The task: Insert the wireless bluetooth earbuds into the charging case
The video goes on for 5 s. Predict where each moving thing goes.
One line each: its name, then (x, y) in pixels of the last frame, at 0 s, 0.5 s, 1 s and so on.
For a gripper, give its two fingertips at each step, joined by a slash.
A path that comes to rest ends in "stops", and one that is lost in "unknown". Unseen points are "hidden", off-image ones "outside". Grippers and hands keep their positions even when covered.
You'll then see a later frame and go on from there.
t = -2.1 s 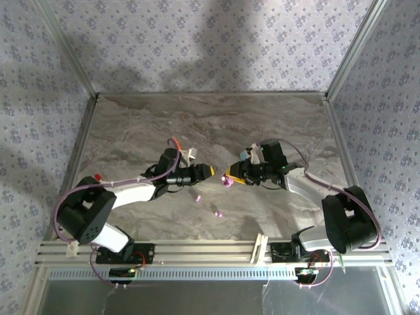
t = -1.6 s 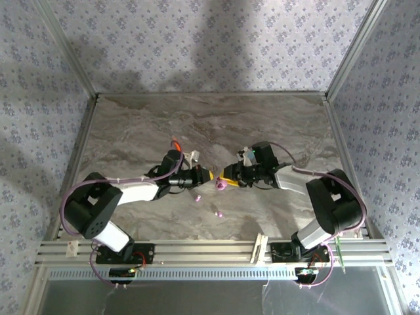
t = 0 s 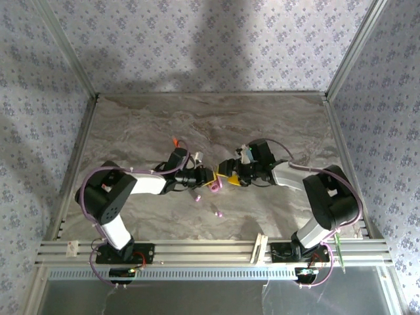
robot's left gripper: (213, 179)/(215, 178) (189, 167)/(204, 161) (179, 170)/(195, 165) (180, 168)/(196, 164) (183, 169)/(199, 165) (178, 177)/(195, 173) (175, 179)/(193, 174) (175, 179)/(193, 174) (175, 179)/(193, 175) (175, 180)/(193, 176) (171, 178)/(190, 175)
robot's right gripper: (217, 173)/(227, 180) (216, 188)/(233, 188) (219, 192)/(238, 187) (225, 187)/(245, 181) (225, 186)/(244, 180) (218, 208)/(235, 198) (217, 219)/(233, 206) (224, 211)/(241, 200) (228, 204)/(245, 195) (221, 203)/(238, 195) (222, 197)/(236, 192)

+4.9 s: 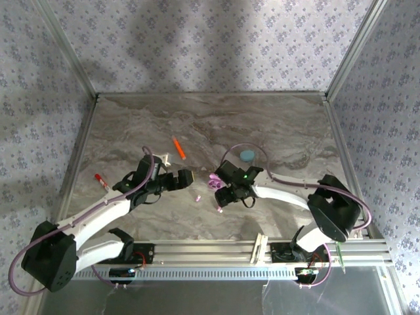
robot's left gripper: (173, 180)/(191, 176) (168, 166)/(186, 164) (163, 170)/(182, 168) (163, 170)/(182, 168) (163, 170)/(182, 168) (159, 170)/(178, 166) (150, 172)/(168, 166) (148, 171)/(165, 164) (148, 171)/(165, 164) (150, 171)/(167, 164) (153, 171)/(170, 165)
robot's right gripper: (222, 200)/(238, 193) (216, 202)/(230, 197) (213, 207)/(224, 203) (212, 208)/(220, 205) (211, 207)/(218, 204) (212, 205)/(217, 202) (214, 209)/(219, 206) (214, 210)/(218, 207) (215, 209)/(218, 207) (217, 199)/(221, 198) (217, 187)/(220, 187)

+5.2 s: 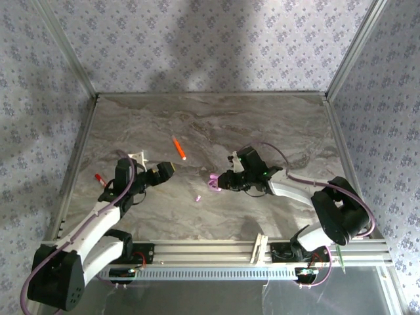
robot's right gripper: (217, 184)/(220, 185) (217, 181)/(219, 182) (216, 180)/(219, 181) (214, 179)/(217, 180) (213, 180)/(215, 181) (213, 180)/(215, 181) (215, 176)/(218, 177) (212, 179)/(215, 180) stops

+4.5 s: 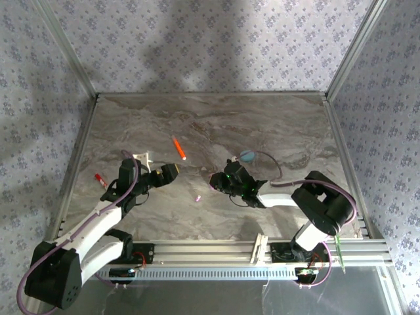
robot's left gripper: (160, 173)/(176, 168) (160, 173)/(176, 168) (160, 173)/(176, 168) (162, 174)/(178, 169) (175, 181)/(193, 180) (188, 185)/(189, 185) (200, 192)/(200, 192) (202, 196)/(202, 196) (203, 200)/(203, 200) (194, 195)/(196, 195) (193, 198)/(194, 198)
robot's right gripper: (211, 180)/(214, 181) (211, 180)/(214, 181) (212, 179)/(217, 182) (216, 176)/(222, 178) (234, 173)/(248, 176) (238, 185)/(251, 188) (243, 188)/(257, 190) (244, 189)/(258, 191) (243, 189)/(257, 192) (242, 191)/(256, 193) (237, 195)/(251, 197)

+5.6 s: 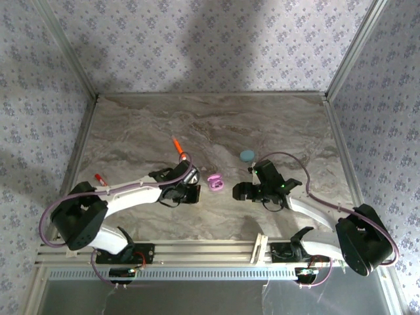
robot's left gripper: (197, 198)/(197, 198) (194, 198)/(194, 198) (188, 195)/(192, 195) (168, 173)/(187, 172) (156, 174)/(175, 172) (154, 173)/(173, 171) (156, 174)/(175, 172) (174, 174)/(193, 174) (205, 167)/(220, 179) (210, 173)/(220, 183) (212, 179)/(220, 188)
robot's right gripper: (234, 194)/(249, 195) (234, 194)/(249, 195) (232, 194)/(246, 195) (213, 192)/(223, 193) (202, 190)/(209, 192) (199, 191)/(205, 193) (203, 184)/(211, 186) (231, 172)/(240, 176) (253, 177)/(261, 182) (261, 179)/(268, 185) (261, 180)/(268, 186)

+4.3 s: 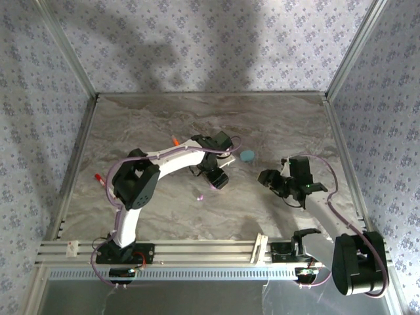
robot's left gripper: (209, 172)/(220, 184) (210, 176)/(220, 188) (213, 180)/(219, 187) stops
robot's right gripper: (258, 178)/(266, 184) (261, 180)/(268, 186) (261, 180)/(268, 186) (258, 182)/(266, 188) (243, 183)/(246, 186) (230, 177)/(230, 177) (221, 177)/(222, 177) (221, 178)/(221, 179) (220, 181)/(220, 181) stops

